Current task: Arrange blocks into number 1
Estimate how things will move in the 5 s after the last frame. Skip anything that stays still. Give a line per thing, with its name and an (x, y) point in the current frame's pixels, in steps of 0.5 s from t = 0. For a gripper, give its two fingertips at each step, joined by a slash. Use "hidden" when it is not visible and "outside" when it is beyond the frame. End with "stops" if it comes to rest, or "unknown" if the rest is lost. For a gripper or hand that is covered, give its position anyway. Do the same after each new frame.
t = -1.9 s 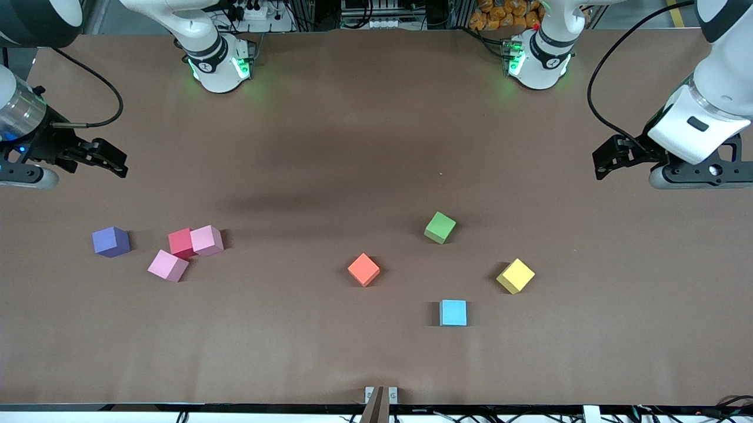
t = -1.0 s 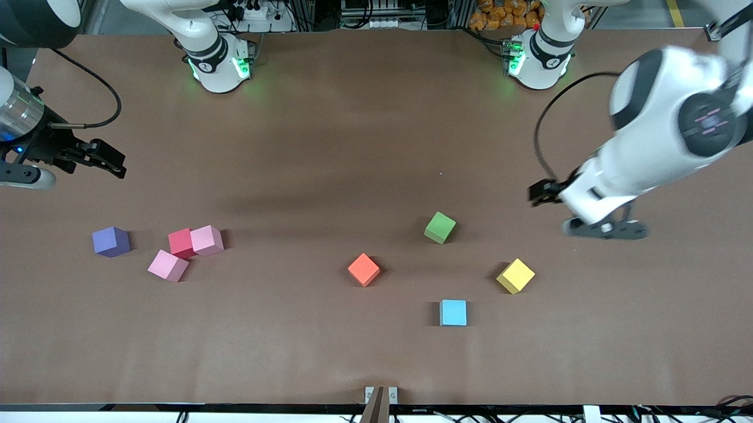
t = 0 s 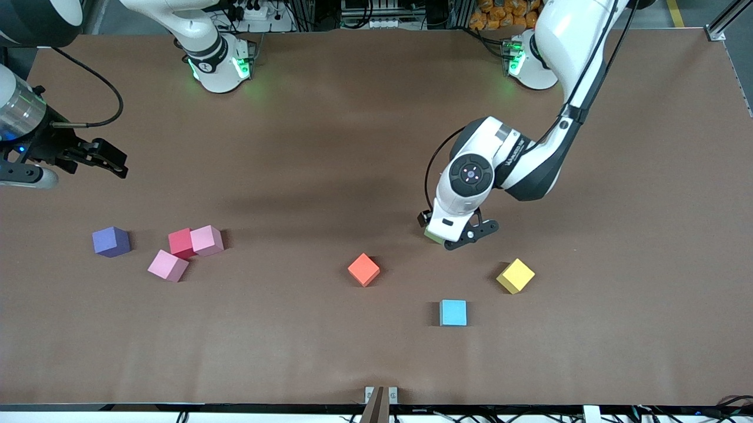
green block: (440, 228) (440, 228) (440, 228) (440, 228) (440, 228) (440, 228) (441, 228) (441, 225) (416, 206) (364, 154) (357, 138)
robot's left gripper: (430, 221)/(461, 208) (434, 227)/(459, 208) (427, 227)/(450, 208) (429, 231)/(451, 212) (436, 238)/(457, 217) (437, 238)/(454, 214) (436, 237)/(453, 213) (437, 233)/(448, 219) (403, 207)/(419, 196) (340, 143)/(358, 139) (333, 119)/(350, 118)

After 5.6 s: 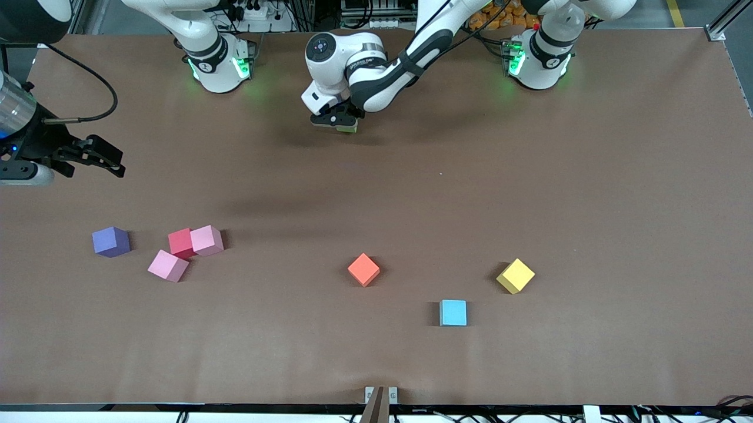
yellow block: (515, 276) (515, 276) (515, 276) (515, 276) (515, 276) (515, 276) (515, 276) (512, 278) (509, 279) (450, 251) (376, 192)
robot's left gripper: (337, 118)/(354, 119) (336, 117)/(358, 118) (331, 131)/(360, 128) (408, 226)/(439, 214) (491, 266)/(525, 262) (519, 287)/(546, 270) (515, 296)/(535, 272) (506, 289)/(526, 266) (499, 286)/(514, 271) (436, 251)/(455, 242) (357, 182)/(377, 179)
robot's right gripper: (76, 173)/(122, 173) (76, 173)/(122, 173) (75, 173)/(122, 173) (76, 174)/(122, 174) (75, 174)/(121, 174) (67, 174)/(113, 175) (65, 174)/(111, 175) (67, 174)/(113, 175) (64, 174)/(110, 175) (59, 174)/(105, 176) (54, 174)/(99, 176)

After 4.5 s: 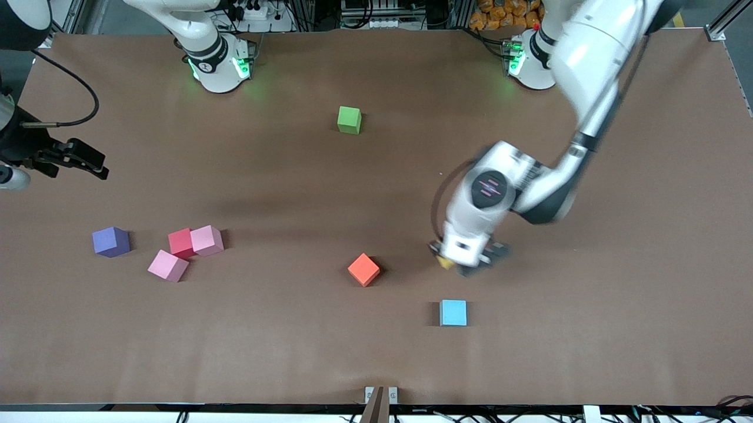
yellow block: (453, 254) (376, 193) (363, 169) (349, 145) (345, 137) stops
robot's left gripper: (440, 254)/(459, 244) (359, 185)/(379, 181) (338, 145)/(356, 144) (337, 134)/(354, 134) (336, 133)/(353, 134) (330, 135)/(358, 135) (355, 192)/(385, 183) (408, 255)/(435, 237) (429, 278)/(456, 261) (439, 282)/(471, 275) (436, 297)/(468, 293)
robot's right gripper: (59, 174)/(105, 175) (54, 174)/(99, 176) (55, 174)/(100, 177) (65, 184)/(108, 189) (118, 214)/(149, 229) (151, 225)/(175, 247) (157, 239)/(179, 261) (158, 238)/(178, 261) (180, 235)/(194, 262) (194, 229)/(204, 257) (197, 223)/(207, 250)

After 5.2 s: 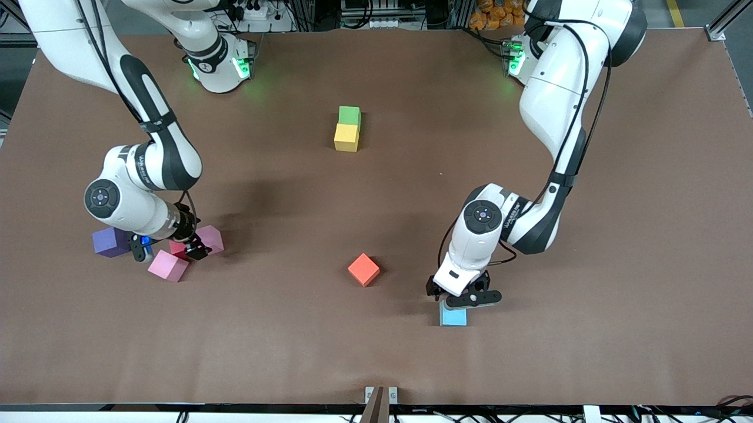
light blue block: (453, 313) (453, 313) (453, 313) (448, 308) (423, 271) (392, 195) (390, 135) (380, 82) (370, 72) (358, 68) (352, 78)
pink block: (207, 240) (207, 240) (207, 240) (209, 241) (227, 241) (245, 239) (219, 245) (213, 245) (235, 237) (247, 233) (248, 233)
robot's left gripper: (437, 299)/(469, 295) (439, 309)/(471, 306) (437, 312)/(466, 309) (440, 313)/(460, 311) (412, 276)/(430, 270) (378, 192)/(395, 185) (381, 133)/(395, 123) (368, 79)/(380, 66) (362, 77)/(374, 66) (347, 60)/(363, 55) (341, 72)/(356, 72)
robot's right gripper: (197, 223)/(208, 250) (199, 221)/(209, 248) (202, 227)/(212, 253) (204, 228)/(215, 247) (222, 234)/(235, 246) (239, 231)/(255, 240) (209, 237)/(225, 245) (203, 237)/(219, 245) (233, 226)/(249, 236) (237, 224)/(253, 234) (241, 223)/(257, 232)

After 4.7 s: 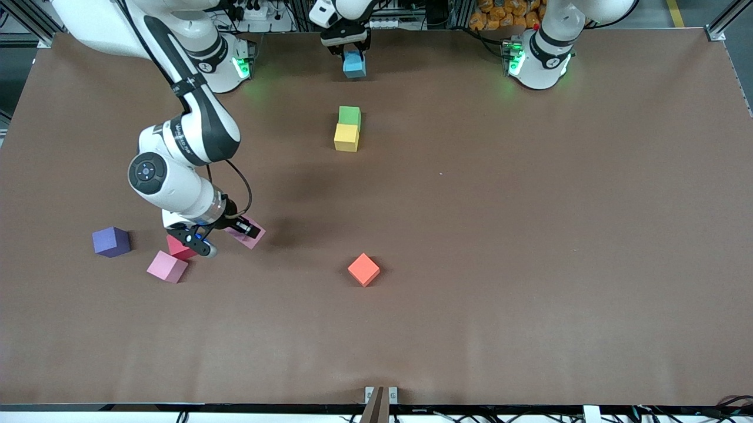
light blue block: (354, 66) (351, 85) (351, 90) (351, 96) stops
pink block: (248, 233) (248, 233) (248, 233) (247, 234) (250, 233) (255, 232) (260, 232) (275, 227) (301, 212) (324, 189) (339, 171)
robot's left gripper: (345, 60)/(360, 57) (341, 79)/(356, 79) (342, 86)/(358, 86) (342, 90)/(358, 89) (342, 94)/(358, 93) (340, 98)/(360, 97) (330, 92)/(359, 91) (339, 117)/(370, 112) (415, 202)/(448, 193) (503, 250)/(539, 242) (533, 253)/(571, 248)
robot's right gripper: (240, 223)/(256, 233) (240, 223)/(256, 233) (240, 223)/(256, 233) (240, 224)/(256, 234) (239, 225)/(255, 235) (242, 225)/(259, 234) (250, 223)/(267, 232) (267, 219)/(284, 226) (293, 204)/(311, 209) (315, 183)/(334, 186) (330, 165)/(348, 167)

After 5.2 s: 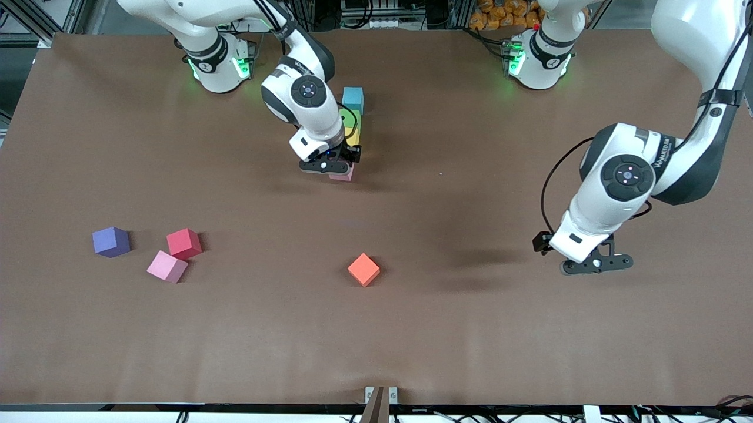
robot's left gripper: (544, 252)/(582, 248) (552, 235)/(592, 232) (586, 184)/(631, 180) (620, 162)/(670, 160) (621, 163)/(670, 163) (620, 163)/(669, 162) (609, 161)/(659, 162) (610, 161)/(659, 162) (604, 163)/(652, 164) stops
robot's right gripper: (331, 163)/(350, 164) (331, 160)/(349, 162) (332, 160)/(350, 161) (329, 158)/(356, 161) (317, 183)/(347, 189) (259, 215)/(288, 226) (184, 235)/(217, 241) (158, 239)/(192, 235) stops

